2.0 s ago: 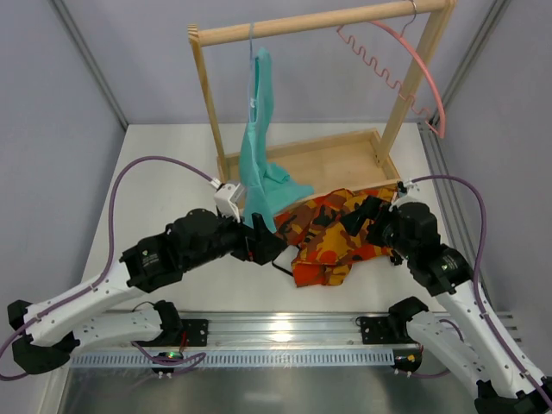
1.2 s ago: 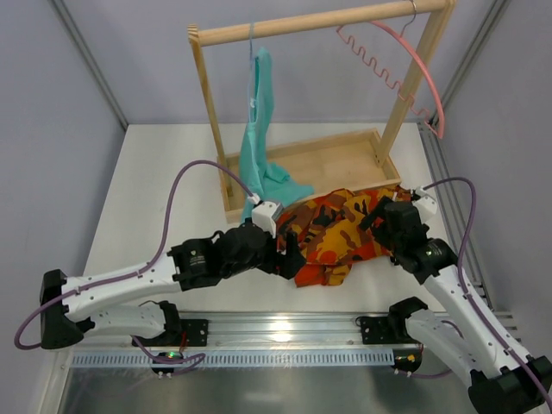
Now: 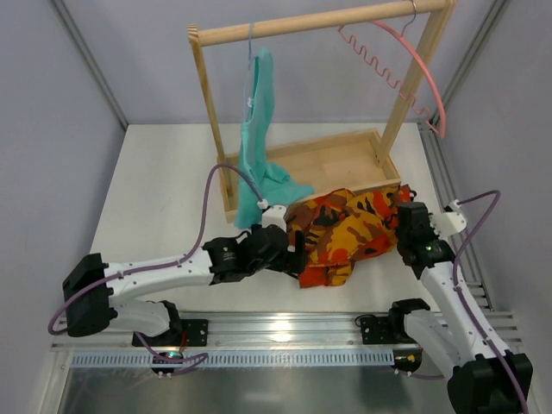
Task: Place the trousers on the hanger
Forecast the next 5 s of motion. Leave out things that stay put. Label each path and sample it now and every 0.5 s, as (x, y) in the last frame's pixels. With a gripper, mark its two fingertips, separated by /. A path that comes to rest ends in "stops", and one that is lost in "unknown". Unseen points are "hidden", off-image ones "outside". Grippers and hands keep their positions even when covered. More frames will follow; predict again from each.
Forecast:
orange camouflage trousers: (345, 231) (354, 235) (357, 235) (350, 238) (337, 236) (340, 237) (340, 249) (338, 257) (332, 248) (327, 239) (322, 248)
teal shirt on blue hanger: (263, 155) (263, 154) (263, 142) (263, 148) (263, 154) (262, 151) (263, 153) (262, 155) (257, 157) stops
robot's left gripper: (278, 253)/(307, 258) (277, 257)/(304, 263) (303, 246)/(320, 248) (282, 245)/(282, 245) (218, 233)/(218, 233) (221, 250)/(243, 247) (245, 233)/(270, 235) (267, 249)/(290, 252) (251, 250)/(251, 250) (167, 227)/(167, 227) (177, 224)/(177, 224)
robot's right gripper: (409, 229)/(409, 229) (438, 230)/(438, 230) (439, 235)/(439, 235) (447, 222)/(447, 222) (454, 209)/(454, 209) (459, 216)/(459, 216) (442, 219)/(442, 219) (429, 218)/(429, 218) (435, 221)/(435, 221) (461, 207)/(461, 207) (470, 200)/(470, 200)

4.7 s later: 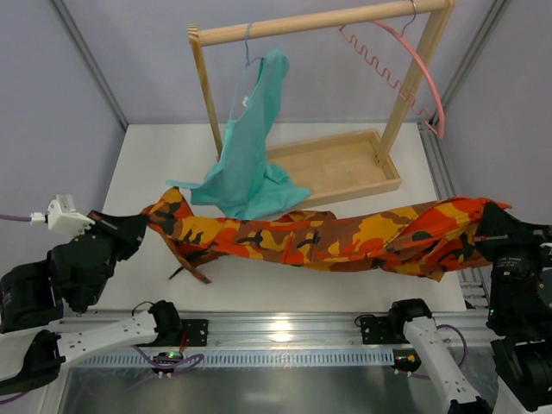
orange camouflage trousers: (326, 237) (320, 255) (314, 270) (310, 272) (310, 274) (310, 274) (308, 274) (301, 272) (296, 269) (300, 269) (303, 267)
teal shirt on blue hanger: (250, 158) (256, 159) stops
robot's left gripper: (147, 214)/(147, 214) (192, 254)/(200, 251) (186, 251)/(203, 238) (167, 251)/(186, 230) (207, 245)/(224, 233) (228, 241)/(228, 241) (195, 219)/(195, 219) (154, 213)/(154, 213) (111, 198)/(111, 198) stops
robot's right gripper: (492, 202)/(492, 202) (456, 206)/(456, 206) (448, 209)/(448, 209) (442, 220)/(442, 220) (443, 225)/(443, 225) (438, 224)/(447, 232) (427, 203)/(444, 219) (405, 232)/(420, 247) (412, 233)/(425, 250) (402, 217)/(415, 231) (415, 225)/(415, 225)

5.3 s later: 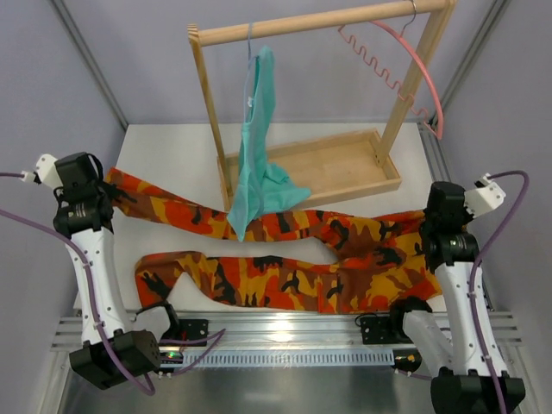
orange camouflage trousers: (302, 257) (289, 252) (293, 258) (293, 260) (293, 260) (293, 260) (294, 259) (295, 258) (303, 256) stops
robot's left gripper: (100, 192)/(100, 192) (86, 207)/(86, 207) (112, 219)/(113, 219) (121, 225)/(133, 207) (120, 236)/(129, 219) (126, 235)/(131, 226) (127, 231)/(127, 231) (114, 209)/(114, 209) (121, 210)/(121, 210) stops
robot's right gripper: (447, 209)/(447, 209) (455, 211)/(455, 211) (442, 220)/(442, 220) (434, 224)/(434, 224) (432, 223)/(432, 223) (431, 222)/(431, 222) (430, 224)/(430, 224) (432, 230)/(440, 242) (447, 215)/(450, 228) (447, 183)/(450, 196) (428, 192)/(431, 205)

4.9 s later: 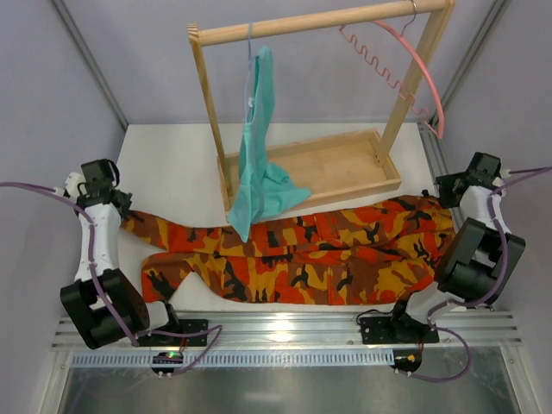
orange camouflage trousers: (304, 255) (304, 255) (304, 255) (304, 255) (310, 248) (316, 245) (313, 249) (310, 253) (310, 254) (310, 255) (319, 251)
robot's left gripper: (123, 209)/(123, 209) (127, 209)/(127, 209) (130, 204)/(130, 204) (128, 203)/(128, 203) (121, 196)/(121, 196) (104, 205)/(104, 205) (101, 215)/(101, 215) (100, 223)/(100, 222) (99, 228)/(99, 228) (99, 224)/(99, 223) (97, 219)/(97, 219)
robot's right gripper: (435, 185)/(437, 198) (424, 186)/(429, 203) (421, 194)/(428, 209) (431, 199)/(431, 199) (449, 185)/(449, 185) (468, 184)/(468, 184) (466, 199)/(466, 199) (472, 209)/(472, 209) (474, 214)/(474, 214) (473, 213)/(473, 213) (485, 188)/(485, 188)

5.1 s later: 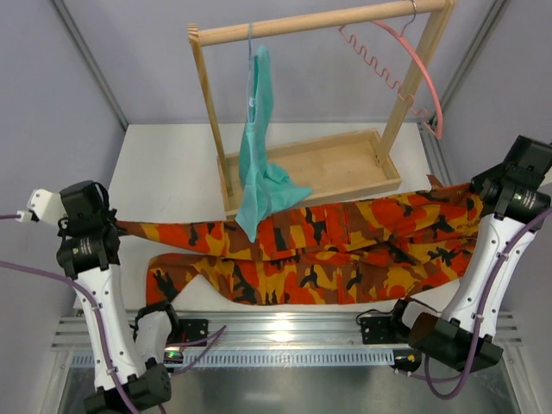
orange camouflage trousers: (321, 250) (321, 248) (320, 247) (316, 238) (309, 226) stops
teal shirt on blue hanger: (263, 159) (264, 159) (261, 158) (260, 154) (256, 147) (255, 138) stops
pink hanger: (404, 68) (404, 68) (404, 68) (404, 68) (404, 68) (404, 68) (403, 68) (401, 70) (397, 73) (390, 74) (387, 74)
robot's left gripper: (98, 219)/(98, 219) (110, 227)/(110, 227) (106, 229)/(106, 228) (101, 212)/(101, 212) (105, 200)/(105, 200) (116, 191)/(116, 191) (123, 186)/(125, 181) (126, 202)/(138, 185) (123, 247)/(138, 226) (143, 282)/(155, 256) (157, 281)/(162, 267)
robot's right gripper: (486, 185)/(486, 185) (476, 185)/(476, 185) (474, 182)/(474, 182) (467, 168)/(467, 168) (452, 154)/(452, 154) (440, 151)/(440, 151) (430, 145)/(435, 151) (422, 161)/(432, 173) (410, 217)/(420, 229) stops

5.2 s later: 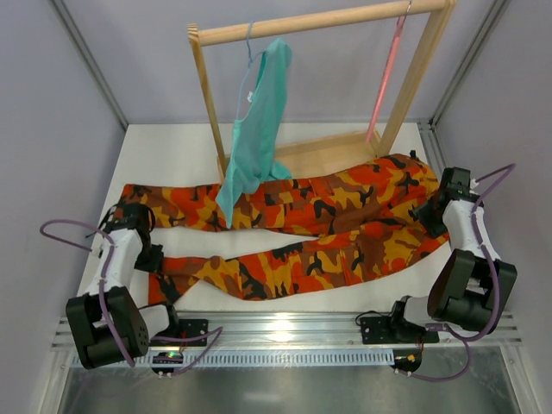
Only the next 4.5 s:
pink hanger: (386, 73) (390, 74) (393, 74) (396, 74) (400, 73) (401, 72) (402, 71) stops
robot's left gripper: (158, 272)/(158, 271) (140, 253)/(140, 253) (135, 248)/(135, 248) (121, 235)/(121, 235) (108, 235)/(117, 226) (121, 264)/(124, 257) (140, 293)/(143, 282) (143, 291)/(145, 278) (143, 278)/(143, 277) (128, 271)/(128, 271)
robot's right gripper: (417, 221)/(426, 234) (435, 239)/(441, 253) (439, 245)/(439, 245) (451, 246)/(451, 246) (451, 246)/(451, 246) (449, 244)/(449, 244) (447, 243)/(447, 243) (447, 243)/(447, 243) (449, 243)/(449, 243) (453, 241)/(453, 241)

